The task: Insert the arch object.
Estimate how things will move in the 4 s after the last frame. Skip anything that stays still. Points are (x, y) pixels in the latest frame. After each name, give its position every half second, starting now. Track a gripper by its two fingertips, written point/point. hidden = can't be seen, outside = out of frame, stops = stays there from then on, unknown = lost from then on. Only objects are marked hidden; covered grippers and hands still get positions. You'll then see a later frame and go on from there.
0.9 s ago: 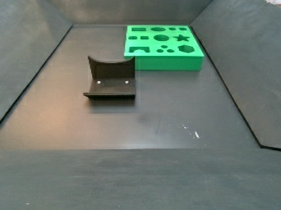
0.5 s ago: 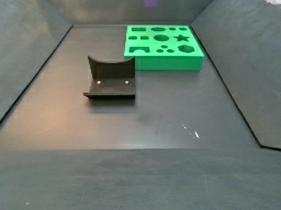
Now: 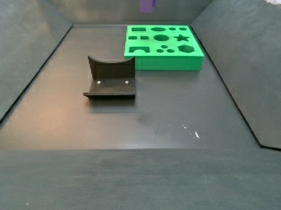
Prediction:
purple arch block: (147, 5) (147, 6) (148, 7) (145, 14) (143, 18) (139, 21) (137, 23) (137, 25) (137, 31)
robot gripper: outside outside outside outside outside (137, 8)/(137, 4) (135, 10)/(135, 6) (136, 14)/(136, 10) (136, 24)/(136, 19)

